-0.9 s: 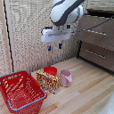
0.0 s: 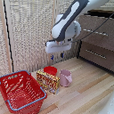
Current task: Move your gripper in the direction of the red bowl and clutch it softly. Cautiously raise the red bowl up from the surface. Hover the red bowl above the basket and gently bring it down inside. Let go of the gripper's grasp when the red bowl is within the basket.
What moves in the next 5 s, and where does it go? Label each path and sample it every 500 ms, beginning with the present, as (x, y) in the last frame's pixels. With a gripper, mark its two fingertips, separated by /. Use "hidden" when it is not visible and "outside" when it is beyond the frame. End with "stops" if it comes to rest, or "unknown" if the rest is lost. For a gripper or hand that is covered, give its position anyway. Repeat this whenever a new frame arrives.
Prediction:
red bowl: (50, 71) (50, 71) (50, 71) (50, 71) (50, 71) (49, 69) (48, 65) (47, 61) (43, 54) (39, 48) (32, 53)
gripper: (62, 57)/(53, 59) (63, 64)/(54, 65) (60, 67)/(52, 69) (59, 70)/(51, 72) (57, 70)/(51, 72) (55, 70)/(54, 70) (55, 67)/(54, 67) (54, 60)/(54, 60) (52, 51)/(52, 51) (48, 45)/(48, 45) (39, 46)/(39, 46)

